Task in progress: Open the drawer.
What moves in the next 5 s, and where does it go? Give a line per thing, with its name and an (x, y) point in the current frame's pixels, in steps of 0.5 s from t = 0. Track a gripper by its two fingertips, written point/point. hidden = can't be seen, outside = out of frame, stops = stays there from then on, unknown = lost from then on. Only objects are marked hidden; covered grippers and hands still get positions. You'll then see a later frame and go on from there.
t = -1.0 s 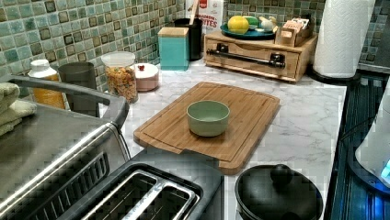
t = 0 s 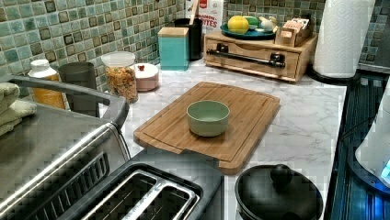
black robot gripper: outside (175, 10)/(199, 4) (198, 15)/(220, 9) (217, 19)/(236, 11) (227, 29)/(243, 19) (224, 35)/(239, 25) (228, 42)/(243, 32) (230, 52)/(246, 42) (232, 65)/(248, 55) (234, 76)/(248, 66) (232, 78)/(247, 69)

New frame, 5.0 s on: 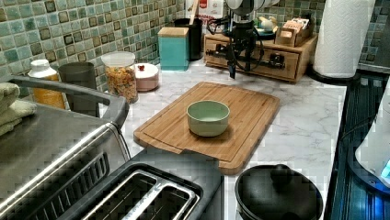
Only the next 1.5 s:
wooden drawer with black handle: (258, 52) (252, 55) (243, 62) (237, 66)
black robot gripper: (232, 78)/(247, 69) (222, 84)/(237, 74) (208, 92)/(225, 82) (199, 97)/(217, 86)

